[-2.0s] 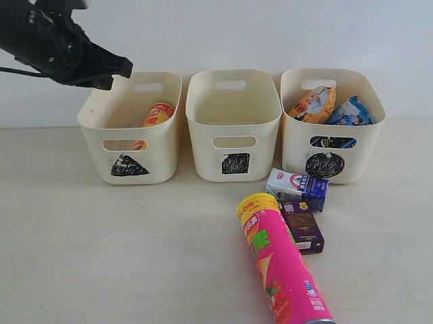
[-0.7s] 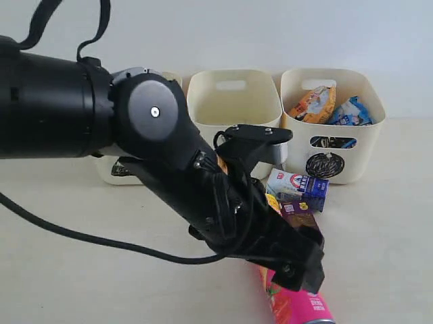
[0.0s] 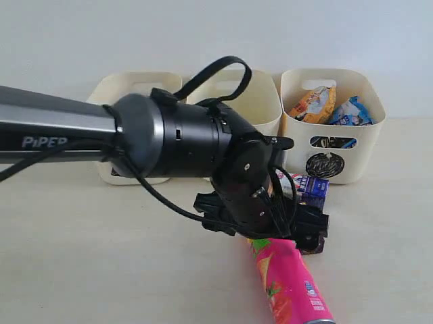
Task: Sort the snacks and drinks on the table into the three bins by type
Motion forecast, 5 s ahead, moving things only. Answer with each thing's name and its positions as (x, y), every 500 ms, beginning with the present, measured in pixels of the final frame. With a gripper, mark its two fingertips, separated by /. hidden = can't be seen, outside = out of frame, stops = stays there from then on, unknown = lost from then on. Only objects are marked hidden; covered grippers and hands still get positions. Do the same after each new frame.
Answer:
pink chips can: (282, 265) (255, 270) (243, 254) (211, 190) (145, 88) (109, 53) (120, 72) (123, 87) (126, 113) (127, 123) (127, 123)
robot's left gripper: (241, 231)/(308, 245) (234, 252)/(291, 267) (227, 255)/(267, 273) (225, 167)/(269, 185) (141, 74)/(186, 81) (103, 32)/(142, 34) (114, 61)/(146, 62) (118, 72)/(149, 74) (113, 71)/(156, 73) (107, 58)/(112, 59) (76, 76)/(79, 77)

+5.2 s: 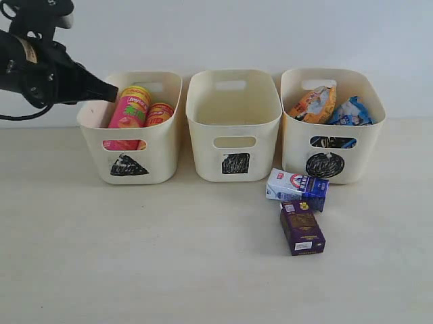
purple drink carton: (302, 227) (302, 227) (302, 227) (302, 227) (302, 227) (302, 227) (300, 227) (290, 204) (262, 119) (241, 82) (235, 105)
robot's left gripper: (89, 89)/(92, 90) (162, 136)/(164, 137) (236, 173)/(242, 177) (272, 186)/(342, 228) (280, 210)/(348, 233) (278, 214)/(342, 231) (276, 227)/(330, 245) (260, 223)/(287, 239) (249, 106)/(278, 123) (214, 73)/(242, 81) (222, 104)/(247, 111)

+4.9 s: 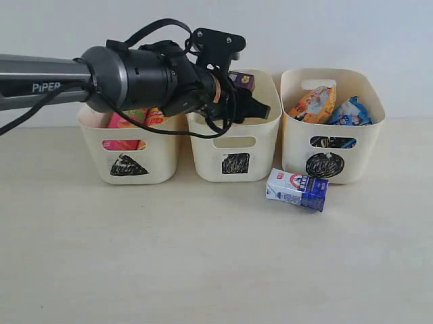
purple drink carton: (234, 93) (240, 151) (240, 151) (240, 151) hidden hidden hidden hidden hidden hidden (240, 151)
robot's left gripper: (223, 102)/(249, 108) (222, 98)/(266, 109) (205, 81)/(244, 93) (242, 105)/(244, 107) (284, 161)/(284, 163) (297, 170)/(294, 224) (286, 158)/(293, 206) (289, 172)/(295, 218) (282, 188)/(285, 222) (286, 182)/(305, 221) (296, 162)/(319, 200)

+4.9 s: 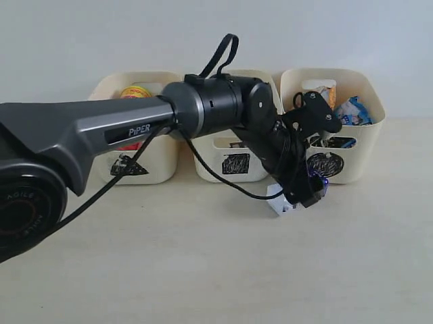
blue and white milk carton: (298, 192) (298, 191) (297, 190) (293, 191) (293, 185) (309, 106) (254, 60) (234, 100) (227, 148) stops
robot's left gripper: (296, 162)/(319, 200) (288, 171)/(310, 209) (289, 174)/(312, 209) (291, 183)/(304, 204) (292, 176)/(305, 200) (305, 95)/(320, 122) (240, 41)/(260, 60) (231, 91)/(249, 108) (220, 96)/(245, 118) (195, 108)/(197, 110) (161, 131)/(163, 133)

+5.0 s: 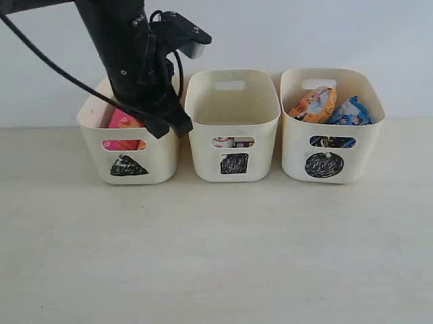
robot's left gripper: (161, 131)/(163, 133) (130, 177)/(132, 179) (88, 213)/(90, 215) (81, 191)/(83, 193) outside outside outside outside outside stops

